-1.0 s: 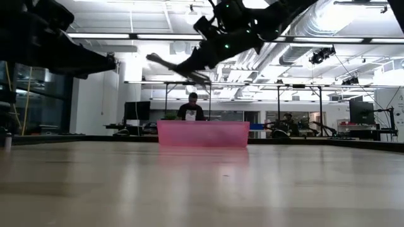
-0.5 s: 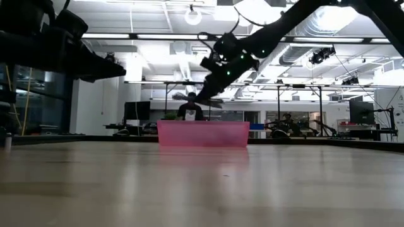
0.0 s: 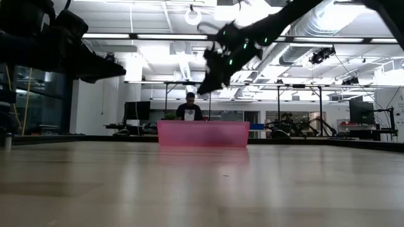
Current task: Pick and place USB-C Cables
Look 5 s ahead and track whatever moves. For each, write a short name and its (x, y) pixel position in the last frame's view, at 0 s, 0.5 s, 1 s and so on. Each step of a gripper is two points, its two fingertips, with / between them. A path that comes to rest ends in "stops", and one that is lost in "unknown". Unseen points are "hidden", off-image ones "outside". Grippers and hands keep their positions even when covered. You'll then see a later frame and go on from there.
robot's left gripper: (125, 72)/(123, 70) (122, 29)/(119, 22) (113, 37)/(110, 30) (112, 63)/(109, 60) (108, 56)/(105, 53) (106, 64)/(102, 60) stops
robot's right gripper: (196, 95)/(199, 96) (207, 28)/(206, 31) (247, 16)/(245, 20) (283, 55)/(280, 59) (301, 68)/(298, 71) (305, 80)/(301, 83) (305, 83)/(302, 87) stops

